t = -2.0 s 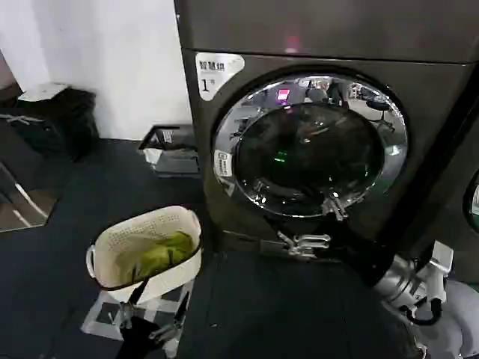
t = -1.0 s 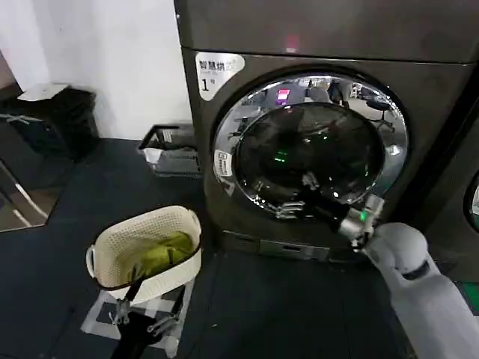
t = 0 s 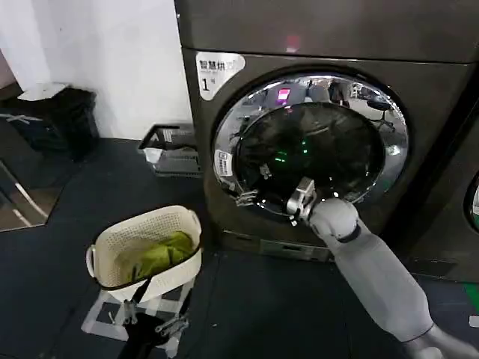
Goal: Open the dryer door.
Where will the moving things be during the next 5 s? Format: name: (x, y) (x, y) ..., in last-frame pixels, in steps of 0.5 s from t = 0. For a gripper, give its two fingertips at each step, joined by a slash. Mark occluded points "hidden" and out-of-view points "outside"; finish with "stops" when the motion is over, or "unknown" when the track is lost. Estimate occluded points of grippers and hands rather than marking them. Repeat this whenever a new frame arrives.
round chrome-rimmed dryer door: (311, 146) (311, 146) (310, 149) (310, 158) (311, 168) (315, 178) (320, 188) (323, 194) (324, 196) (329, 201) (349, 216)
left gripper: (150, 278)/(191, 289) (154, 277)/(194, 288) (159, 275)/(198, 286) (149, 260)/(185, 269) (142, 229)/(173, 241) (151, 203)/(178, 216) (168, 185)/(193, 199) (194, 179)/(217, 196) (225, 184)/(246, 207) (256, 194)/(276, 222) (294, 209)/(313, 238)
right gripper: (222, 191)/(247, 161) (213, 188)/(237, 160) (210, 199)/(232, 167) (215, 226)/(231, 185) (229, 254)/(237, 204) (242, 280)/(246, 223) (261, 300)/(262, 241) (287, 296)/(287, 242) (336, 268)/(337, 218) (397, 242)/(410, 197) outside

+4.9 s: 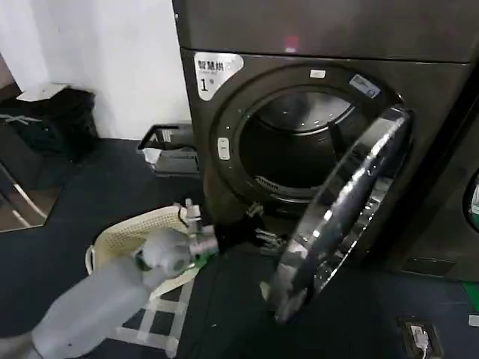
round chrome-rimmed dryer door: (341, 212) (380, 233) (410, 234) (440, 235) (454, 221) (459, 211) stops
left gripper: (285, 209)/(305, 237) (328, 212)/(346, 243) (372, 212)/(396, 247) (416, 212)/(447, 251) (417, 206)/(446, 243) (414, 207)/(441, 244) (420, 207)/(450, 246) (425, 200)/(457, 244) (369, 187)/(395, 230) (305, 191)/(325, 231) (239, 202)/(254, 241)

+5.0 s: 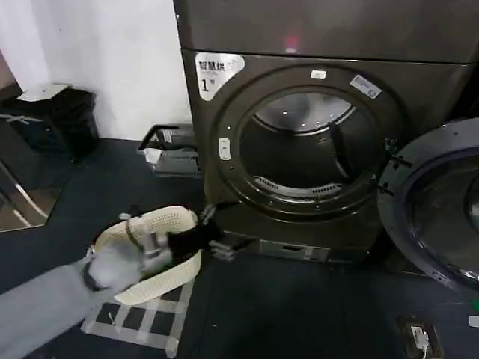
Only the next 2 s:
left gripper: (239, 202)/(254, 241) (179, 231)/(188, 269) (139, 239)/(144, 278) (124, 239)/(129, 277) (110, 239)/(115, 277)

